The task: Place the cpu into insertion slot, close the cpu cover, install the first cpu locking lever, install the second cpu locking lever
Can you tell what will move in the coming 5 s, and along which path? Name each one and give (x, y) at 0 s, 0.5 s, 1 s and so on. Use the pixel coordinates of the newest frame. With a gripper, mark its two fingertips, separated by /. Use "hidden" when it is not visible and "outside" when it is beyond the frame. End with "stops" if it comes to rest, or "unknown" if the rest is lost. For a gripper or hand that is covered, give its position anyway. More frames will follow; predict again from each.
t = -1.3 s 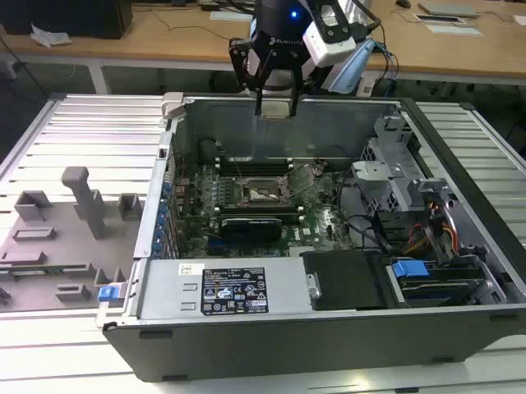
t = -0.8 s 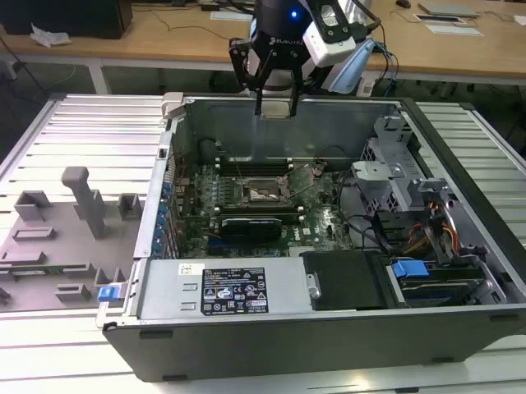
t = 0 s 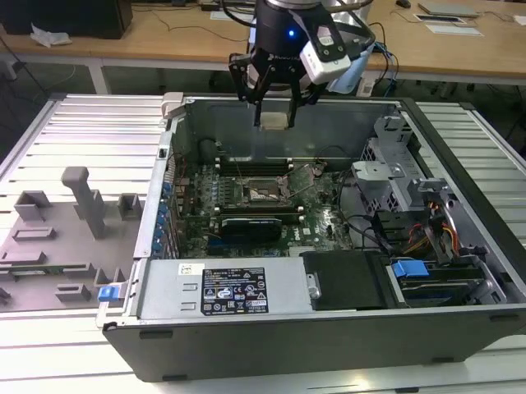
silver square CPU: (274, 121) (273, 124) (273, 127) (273, 130) (273, 133) (273, 133) (274, 134) (274, 135) stops
gripper: (288, 124)/(260, 122) (287, 129)/(259, 128) (287, 134)/(259, 133) (287, 136)/(259, 135) (287, 137)/(260, 135) (288, 139)/(260, 134) (288, 140)/(261, 134) (289, 141)/(262, 135) stops

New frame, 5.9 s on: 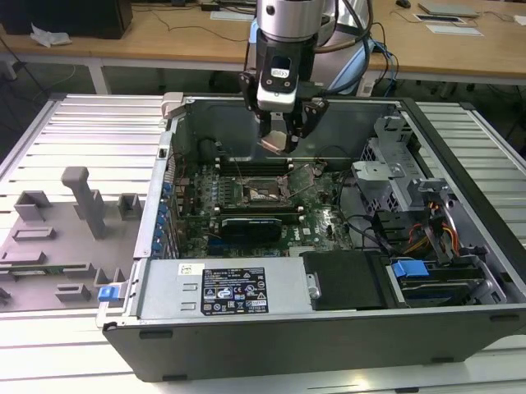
silver square CPU: (275, 142) (275, 143) (275, 145) (275, 146) (275, 146) (275, 147) (275, 149) (275, 152) (275, 155) (275, 157) (275, 159)
gripper: (289, 150)/(267, 138) (288, 152)/(268, 139) (288, 153)/(269, 140) (288, 155)/(270, 140) (287, 156)/(271, 140) (287, 157)/(272, 141) (287, 158)/(272, 142) (286, 162)/(273, 146) (285, 166)/(274, 149) stops

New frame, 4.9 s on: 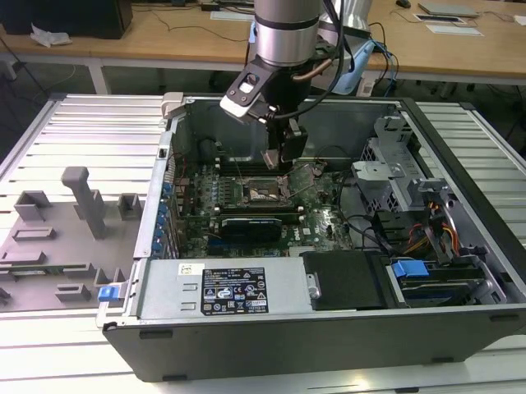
silver square CPU: (275, 158) (275, 160) (275, 163) (275, 166) (275, 169) (273, 172) (271, 175) (269, 179) (268, 182) stops
gripper: (284, 170)/(275, 152) (284, 171)/(275, 154) (284, 173)/(276, 156) (284, 175)/(276, 158) (282, 180)/(276, 162) (279, 183)/(274, 166) (277, 187)/(274, 169) (273, 189)/(271, 172) (270, 191)/(268, 174) stops

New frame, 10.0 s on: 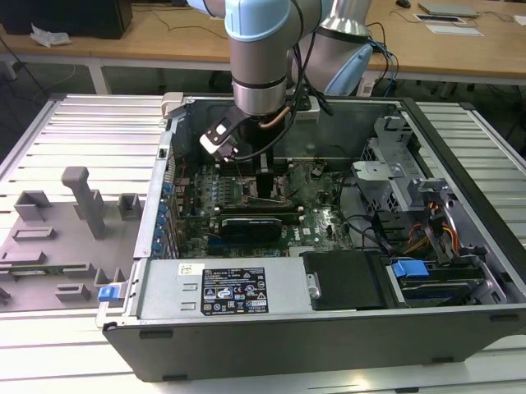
gripper: (265, 197)/(263, 177) (264, 197)/(263, 177) (264, 193)/(263, 183) (264, 189)/(263, 187) (264, 188)/(264, 187) (264, 182)/(264, 182) (265, 176)/(265, 176) (266, 167)/(266, 167) stops

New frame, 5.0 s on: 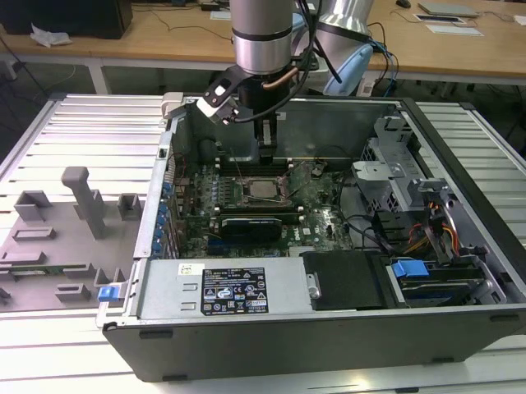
gripper: (266, 164)/(266, 164) (268, 164)/(268, 164) (277, 165)/(277, 165) (299, 166)/(299, 166) (312, 166)/(312, 166) (319, 168)/(319, 167) (319, 171)/(319, 171) stops

